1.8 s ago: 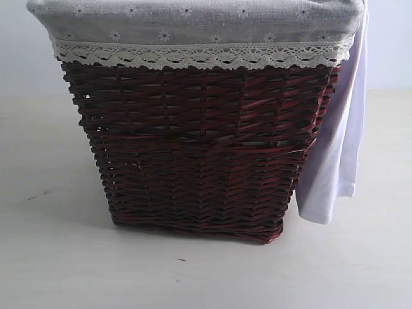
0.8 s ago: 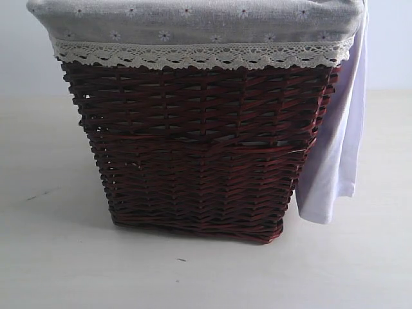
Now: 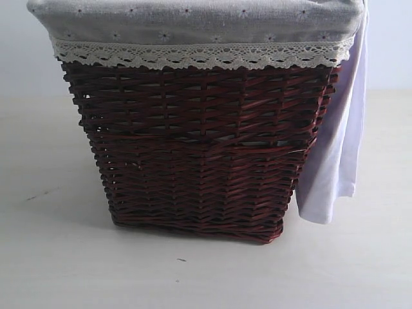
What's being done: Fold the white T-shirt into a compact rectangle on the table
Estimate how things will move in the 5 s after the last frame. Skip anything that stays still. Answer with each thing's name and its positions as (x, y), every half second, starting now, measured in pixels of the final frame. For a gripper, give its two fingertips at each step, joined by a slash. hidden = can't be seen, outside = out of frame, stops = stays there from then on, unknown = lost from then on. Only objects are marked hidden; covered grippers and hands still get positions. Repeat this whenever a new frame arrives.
white T-shirt with red lettering: (325, 103) (325, 103) (320, 102) (314, 100) (330, 68) (354, 6) hidden (315, 64) (264, 103) (277, 225) (255, 207)
dark red wicker basket: (198, 113) (198, 113) (193, 114) (187, 115) (190, 114) (194, 112) (194, 112) (194, 111) (194, 111) (194, 111) (188, 92)
robot's right gripper: outside outside outside outside outside outside outside outside outside (265, 135)/(265, 134) (226, 117)/(227, 116)

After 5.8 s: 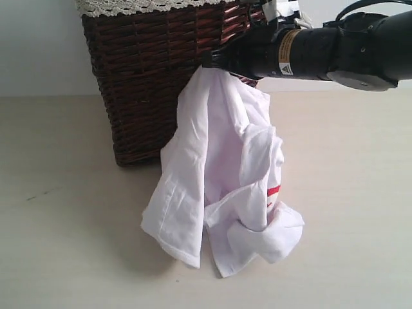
white T-shirt with red lettering: (220, 179) (190, 175) (159, 171) (143, 168) (143, 169) (81, 174) (61, 240) (124, 248) stops
dark red wicker basket: (178, 62) (174, 58) (170, 55) (165, 55) stops
robot's right gripper: (212, 52)/(213, 51) (119, 93)/(121, 92) (121, 64)/(123, 64) (120, 46)/(121, 46) (130, 57)/(132, 57) outside (44, 47)/(47, 47) (107, 118)/(139, 115) (83, 4)/(134, 9) outside outside

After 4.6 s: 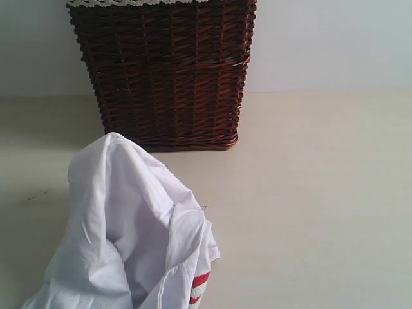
white T-shirt with red lettering: (124, 248) (124, 248) (124, 248) (124, 248) (124, 246) (124, 241) (86, 211) (108, 166) (179, 146) (139, 212) (101, 254)
robot's left gripper: outside outside (119, 232)/(120, 233) (194, 260)/(207, 303) (175, 304)/outside (161, 280)/(163, 287) outside outside outside outside outside

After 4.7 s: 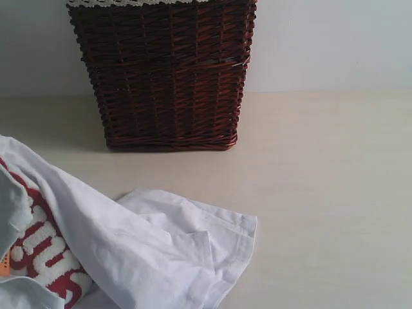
robot's left gripper: outside outside (35, 246)/(43, 252) (30, 270)/outside outside outside outside outside outside outside outside

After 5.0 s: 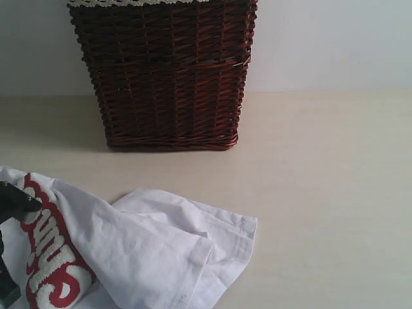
white T-shirt with red lettering: (97, 254) (88, 256) (79, 257) (77, 257) (77, 257) (77, 257) (77, 257) (81, 252) (118, 229) (154, 194) (153, 206)
robot's left gripper: outside outside outside outside outside outside outside outside outside outside (67, 148)/(68, 148)
robot's right gripper: outside outside outside outside (202, 90)/(218, 82) (161, 228)/(177, 201) (161, 278)/(178, 240) (167, 261)/(168, 259) (243, 121)/(243, 120) outside outside

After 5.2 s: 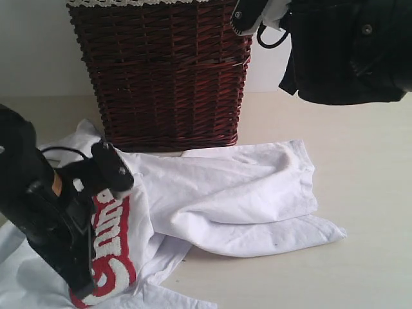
white T-shirt with red lettering: (151, 216) (142, 220) (132, 225) (132, 225) (136, 221) (142, 216) (142, 217) (142, 220) (142, 225) (148, 230) (151, 232)
robot's left gripper: (91, 258)/(91, 258) (30, 299)/(30, 299) (49, 249)/(49, 250) (86, 183)/(86, 183) (146, 217)/(147, 218) (171, 295)/(171, 295) (145, 274)/(158, 302) (147, 253)/(155, 267) (141, 308)/outside outside outside
robot's right gripper: (324, 28)/(339, 7) (291, 93)/(304, 75) (308, 165)/(330, 148) (286, 170)/(286, 170) (294, 161)/(295, 161) (301, 131)/(303, 129) (314, 93)/(326, 86) (314, 84)/(327, 77) (312, 82)/(325, 75) (295, 111)/(306, 105) (298, 176)/(300, 174)

